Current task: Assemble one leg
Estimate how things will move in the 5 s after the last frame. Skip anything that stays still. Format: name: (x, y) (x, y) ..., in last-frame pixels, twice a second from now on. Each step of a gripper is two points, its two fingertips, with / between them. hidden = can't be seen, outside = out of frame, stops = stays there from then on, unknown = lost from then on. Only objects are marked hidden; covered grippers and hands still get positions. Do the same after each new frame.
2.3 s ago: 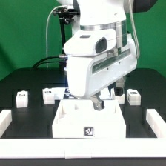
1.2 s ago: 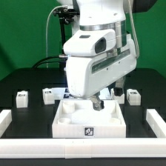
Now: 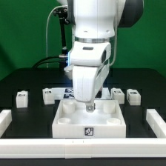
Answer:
white square tabletop: (89, 119) (89, 119) (89, 119) (89, 119) (88, 119) (88, 119) (104, 121) (119, 124) stops
gripper: (91, 110)/(97, 99) (82, 107)/(84, 95) (83, 110)/(84, 99) (83, 110)/(84, 103) (83, 107)/(83, 105) (83, 107)/(83, 105) (98, 109)/(98, 108) (109, 112)/(109, 111) (109, 113)/(109, 111) (109, 117)/(108, 108) (109, 119)/(107, 107)

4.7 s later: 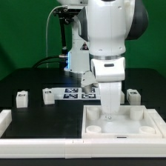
gripper: (109, 118)/(107, 107) (109, 119)/(107, 107) (107, 101)/(110, 92) (105, 101)/(112, 92) (104, 96)/(123, 91) (119, 92)/(140, 89) (122, 91)/(143, 88) (124, 88)/(145, 85) (127, 90)/(148, 88) (129, 97)/(149, 94) (127, 99)/(147, 96)

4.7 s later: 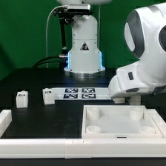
white table leg with tags: (134, 97) (134, 97) (134, 97) (135, 96) (136, 92) (138, 81) (138, 78) (137, 79) (137, 81) (144, 88) (146, 94)
gripper: (129, 98)/(149, 95) (126, 99)/(147, 96) (127, 99)/(143, 97) (131, 99)/(139, 97) (130, 95)/(139, 94) (134, 79)/(143, 78) (135, 83)/(144, 82) (131, 79)/(141, 78) (132, 81)/(143, 79) (141, 88)/(153, 87) (140, 90)/(151, 89)

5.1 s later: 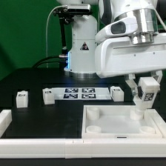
white table leg with tags: (146, 95) (148, 102) (149, 107) (150, 112) (149, 115) stops
gripper: (140, 94)/(152, 92) (143, 105)/(155, 103) (142, 106)/(155, 105) (143, 110)/(156, 108) (141, 115)/(153, 114) (135, 117)/(159, 114) (133, 118)/(160, 114) (134, 112)/(162, 108) (139, 110)/outside (134, 114)/(164, 108) (140, 113)/(158, 110)

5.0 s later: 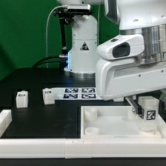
white square tabletop: (118, 126) (119, 126) (121, 126) stops
white table leg with tags: (148, 115) (149, 116) (150, 117) (151, 117) (151, 117) (151, 117) (152, 117) (151, 117) (150, 118) (149, 118) (151, 118)
gripper: (140, 113)/(158, 110) (143, 113)/(156, 110) (142, 113)/(157, 113) (143, 111)/(152, 115) (143, 110)/(157, 116) (136, 111)/outside (134, 114)/outside (139, 114)/(161, 112) (142, 113)/(157, 113) (145, 112)/(156, 115) (150, 111)/(157, 116)

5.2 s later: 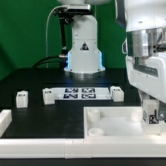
gripper: (148, 110)/(160, 117) (142, 110)/outside (138, 112)/outside (139, 113)/outside (146, 113)/(161, 113) (147, 112)/(158, 115) (150, 111)/(158, 115) (141, 112)/outside (140, 112)/outside (135, 114)/outside (144, 113)/(158, 113)

